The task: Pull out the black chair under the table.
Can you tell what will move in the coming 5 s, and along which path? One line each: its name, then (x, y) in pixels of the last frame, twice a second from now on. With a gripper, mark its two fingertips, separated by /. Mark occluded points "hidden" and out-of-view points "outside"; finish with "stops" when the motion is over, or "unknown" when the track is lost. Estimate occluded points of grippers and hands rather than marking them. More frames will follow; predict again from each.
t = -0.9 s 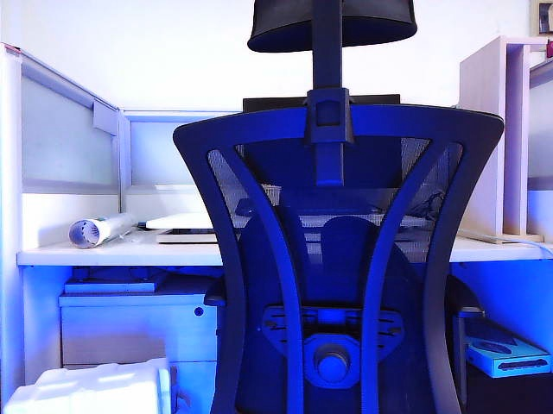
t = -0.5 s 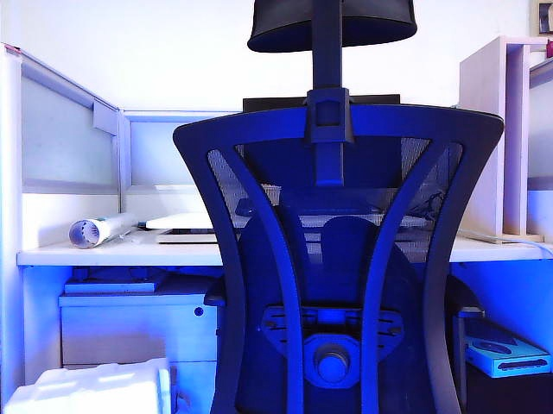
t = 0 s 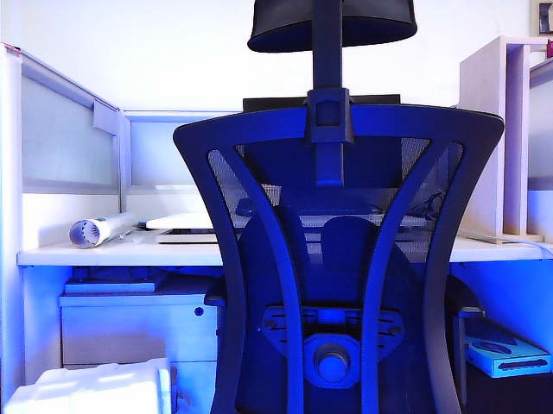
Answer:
black mesh office chair: (335, 240) (335, 240) (335, 240) (335, 240) (335, 240) (334, 240) (334, 240) (340, 240) (346, 242) (358, 244) (369, 246)
black robot gripper: outside outside outside outside (317, 23)/(363, 52) (310, 38)/(351, 58) (302, 54)/(338, 65) (309, 52)/(345, 59) (310, 36)/(348, 37) outside outside

